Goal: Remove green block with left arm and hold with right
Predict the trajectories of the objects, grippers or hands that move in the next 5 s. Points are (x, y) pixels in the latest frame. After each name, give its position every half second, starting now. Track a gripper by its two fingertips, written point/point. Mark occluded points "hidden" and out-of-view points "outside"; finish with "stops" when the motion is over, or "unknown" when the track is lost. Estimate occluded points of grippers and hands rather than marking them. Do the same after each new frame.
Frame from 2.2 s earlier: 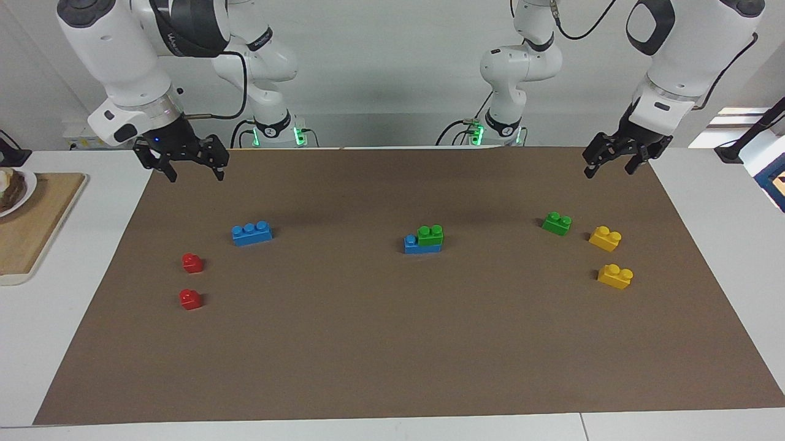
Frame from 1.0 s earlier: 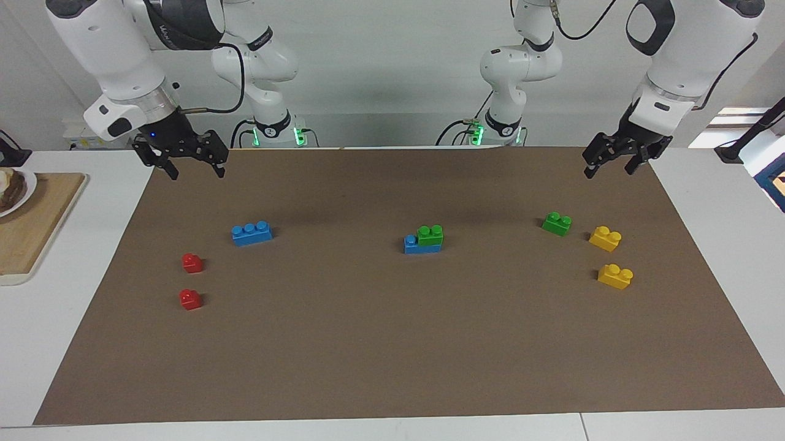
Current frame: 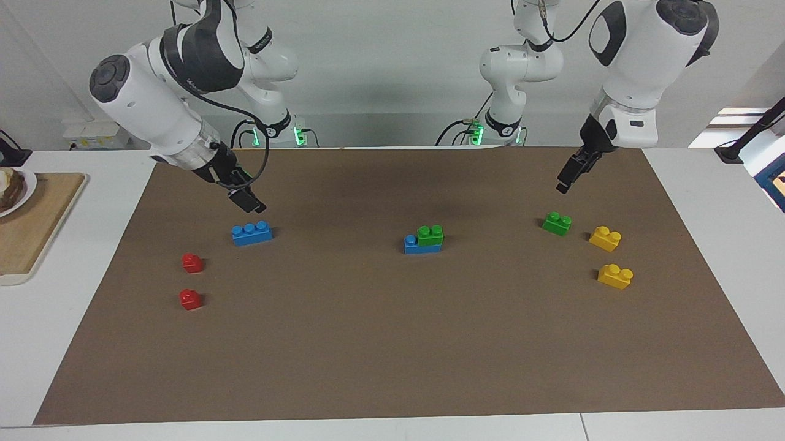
robot's left gripper: (564, 190)/(585, 170) (530, 202)/(534, 176) (487, 213)/(483, 185) (462, 238)/(455, 209) (452, 243)/(444, 215) (445, 244)/(436, 217) (442, 245)/(433, 219) (437, 248)/(429, 221) (439, 248)/(430, 221) (439, 248)/(431, 222) (437, 243)/(434, 233)
robot's right gripper: (249, 182)/(262, 209) (306, 197)/(308, 230) (354, 208)/(355, 241) (377, 210)/(379, 240) (388, 216)/(390, 245) (396, 226)/(399, 253) (403, 230)/(405, 256) (408, 231)/(411, 256) (411, 237)/(413, 253) (412, 241)/(413, 251) (413, 243)/(413, 253)

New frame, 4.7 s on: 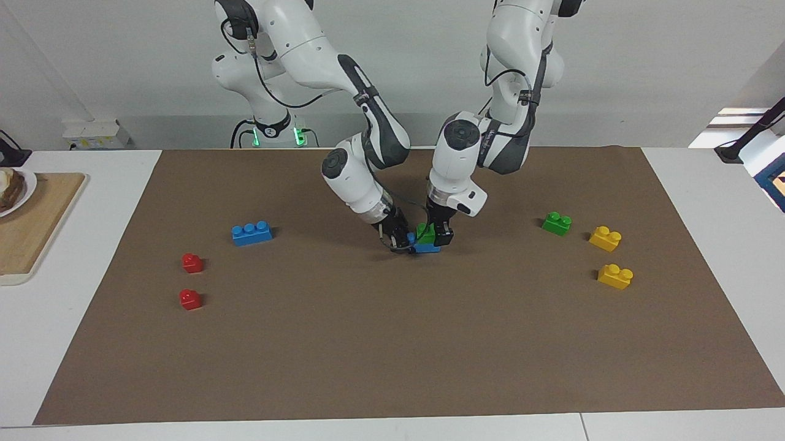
green block: (428, 233) (428, 233) (454, 223) (505, 225) (550, 234) (562, 247) (563, 256) (565, 258) stops
long blue block: (422, 244) (423, 244) (424, 244) (414, 252) (345, 265) (275, 272) (253, 275) (253, 279) stops
robot's left gripper: (438, 246)/(431, 226) (438, 243)/(434, 233) (456, 226)/(452, 216) (523, 239)/(521, 228) (564, 244)/(565, 233) (572, 261)/(574, 252) (566, 269)/(570, 260) (571, 270)/(575, 261) (569, 275)/(579, 254) (573, 267)/(586, 245) (591, 239)/(617, 224)
robot's right gripper: (412, 243)/(413, 252) (413, 243)/(413, 253) (414, 244)/(414, 253) (410, 253)/(411, 262) (323, 271)/(325, 283) (259, 273)/(259, 285) (241, 276)/(240, 288) (244, 281)/(243, 292) (245, 281)/(244, 292) (244, 275)/(242, 297) (220, 262)/(220, 292)

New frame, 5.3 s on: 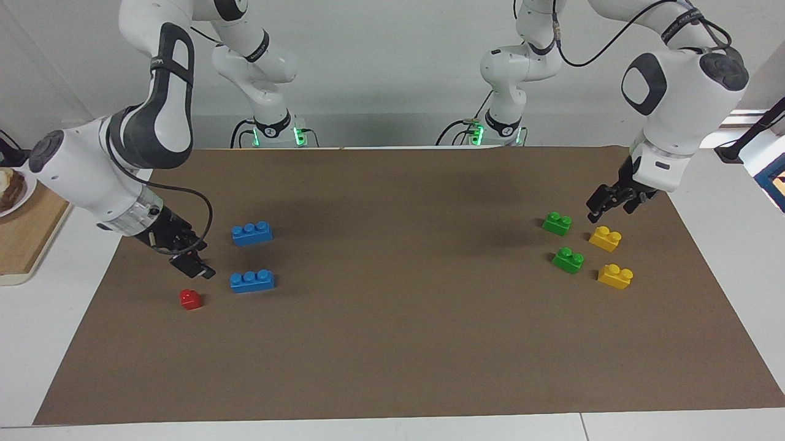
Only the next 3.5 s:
robot's left gripper: (594, 220)/(627, 211) (597, 184)/(634, 179) (596, 178)/(634, 174) stops
robot's right gripper: (205, 250)/(212, 276) (178, 219)/(209, 230) (194, 171)/(236, 170) (183, 168)/(227, 165) (181, 177)/(225, 175) stops

